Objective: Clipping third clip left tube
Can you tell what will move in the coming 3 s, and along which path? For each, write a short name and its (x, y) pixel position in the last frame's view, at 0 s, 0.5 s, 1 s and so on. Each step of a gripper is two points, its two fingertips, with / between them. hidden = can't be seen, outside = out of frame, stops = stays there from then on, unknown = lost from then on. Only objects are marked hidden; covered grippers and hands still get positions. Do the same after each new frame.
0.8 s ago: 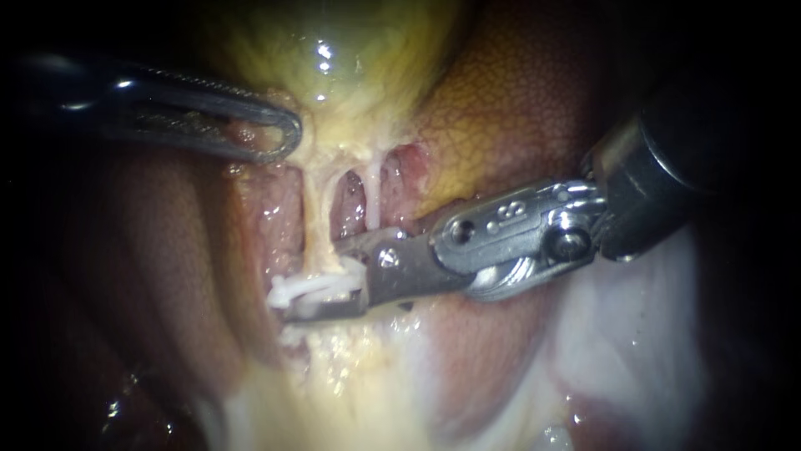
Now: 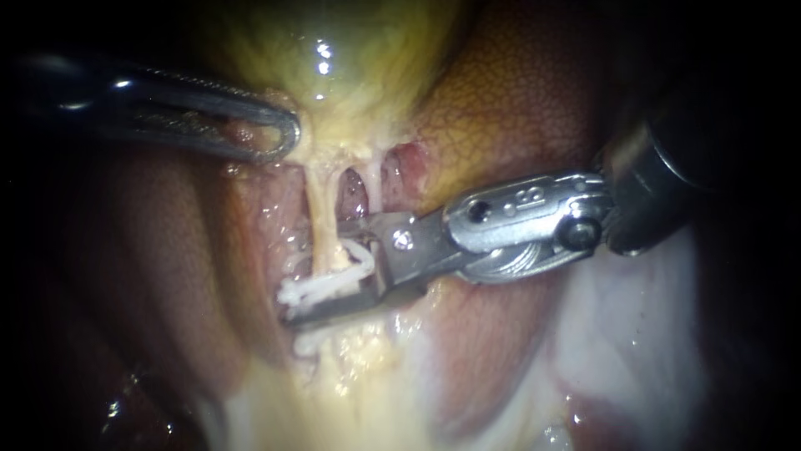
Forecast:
white surgical clip: (325, 273) (321, 265) (316, 244) (312, 216) (309, 202) (307, 198) (305, 195)
right gripper: (287, 324)/(284, 264) (285, 320)/(270, 246) (278, 301)/(255, 216) (268, 267)/(252, 187) (262, 245)/(250, 176) (251, 230)/(246, 187) (244, 220)/(244, 193)

